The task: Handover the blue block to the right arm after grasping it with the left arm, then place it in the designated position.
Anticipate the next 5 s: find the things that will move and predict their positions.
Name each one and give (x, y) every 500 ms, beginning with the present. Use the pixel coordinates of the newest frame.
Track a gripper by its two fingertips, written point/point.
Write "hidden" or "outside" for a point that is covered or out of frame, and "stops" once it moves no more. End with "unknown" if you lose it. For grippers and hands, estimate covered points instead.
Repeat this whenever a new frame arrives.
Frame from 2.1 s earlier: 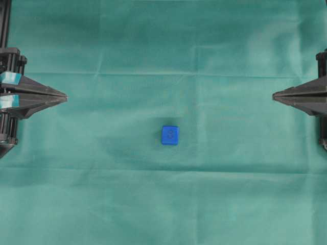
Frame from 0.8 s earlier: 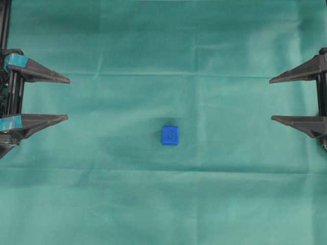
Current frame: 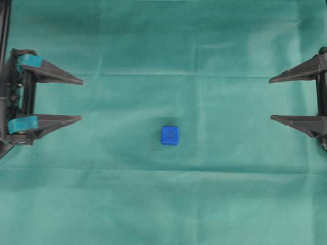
left gripper: (84, 83)/(81, 118) (132, 83)/(131, 118) (169, 84)/(168, 120) (172, 88)/(172, 123) (172, 96)/(172, 129) (172, 101)/(171, 131) (173, 101)/(172, 131) (173, 101)/(172, 131) (172, 103)/(171, 133) (172, 111)/(171, 138) (175, 118)/(174, 143)
right gripper: (269, 81)/(270, 117) (268, 81)/(269, 118) (267, 82)/(268, 118) (266, 82)/(268, 118) (265, 82)/(266, 119) (265, 83)/(266, 119) (265, 83)/(266, 119) (265, 83)/(266, 119) (265, 83)/(266, 119) (263, 84)/(264, 120) (262, 85)/(263, 120)

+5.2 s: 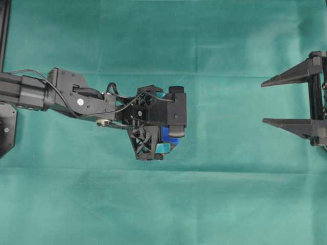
blue block: (170, 135) (170, 135) (170, 135) (170, 134) (170, 134) (170, 128) (170, 120) (168, 113) (166, 112) stops
left gripper: (176, 121)/(175, 145) (176, 125)/(174, 148) (175, 127)/(174, 145) (175, 127)/(173, 143) (175, 126)/(174, 143) (175, 119)/(175, 140) (175, 109)/(176, 134) (173, 100)/(175, 129) (172, 98)/(174, 128) (172, 98)/(174, 128) (170, 96)/(172, 127)

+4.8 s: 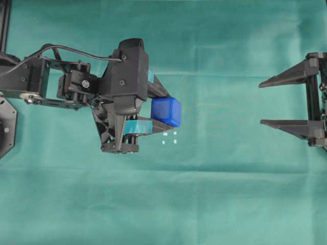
blue block: (166, 112) (161, 109) (145, 102) stops
left gripper: (172, 98)/(174, 128) (167, 94)/(169, 125) (151, 87)/(154, 120) stops
right gripper: (259, 86)/(260, 121) (259, 86)/(260, 121) (259, 84)/(261, 121) (264, 80)/(262, 116) (268, 76)/(262, 110) (262, 89)/(255, 109) (262, 91)/(254, 110) (263, 94)/(255, 112) (262, 95)/(255, 113) (232, 98)/(229, 116) (175, 103)/(180, 121)

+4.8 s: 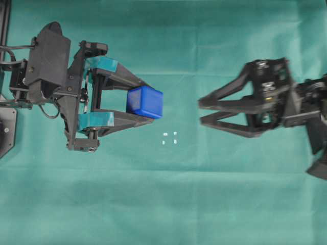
blue block: (145, 102) (145, 102) (144, 103) (144, 103) (144, 104) (144, 104) (149, 104) (162, 102) (169, 103) (177, 99) (181, 96)
left gripper: (151, 87)/(154, 120) (151, 87)/(154, 120) (150, 88)/(153, 121) (150, 89)/(153, 121) (150, 89)/(153, 121) (149, 87)/(152, 123) (143, 87)/(142, 125) (131, 87)/(128, 126) (126, 88)/(123, 126) stops
right gripper: (199, 103)/(200, 120) (142, 103)/(152, 122) (131, 103)/(144, 120) (125, 103)/(139, 119) (125, 103)/(140, 119) (125, 103)/(140, 119) (131, 102)/(144, 119) (144, 99)/(155, 119) (152, 93)/(160, 120) (161, 83)/(164, 116) (166, 80)/(166, 114)

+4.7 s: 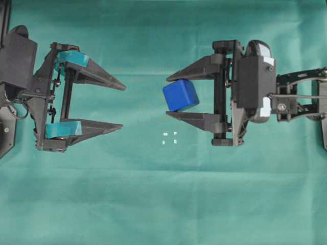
blue block: (181, 95) (180, 96) (180, 98) (180, 99) (181, 99) (186, 103) (196, 110) (194, 116) (185, 124) (174, 132) (165, 137)
right gripper: (166, 80)/(166, 113) (165, 81)/(166, 114) (165, 82)/(165, 116) (165, 83)/(165, 117) (165, 84)/(166, 117) (171, 88)/(171, 120) (183, 96)/(181, 126) (182, 103)/(180, 132) (174, 111)/(172, 138) (165, 120)/(164, 145) (157, 126)/(156, 149)

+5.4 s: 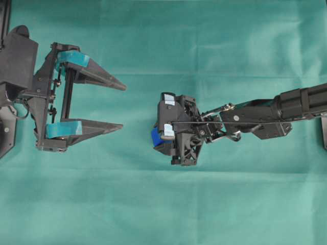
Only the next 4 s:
blue block: (161, 136) (161, 136) (166, 135) (174, 133) stops
right gripper: (154, 126)/(153, 148) (153, 126)/(153, 148) (153, 123)/(152, 147) (155, 110)/(154, 139) (167, 89)/(163, 122) (185, 67)/(180, 104) (196, 55)/(190, 96) (196, 57)/(191, 98) (194, 63)/(191, 104)

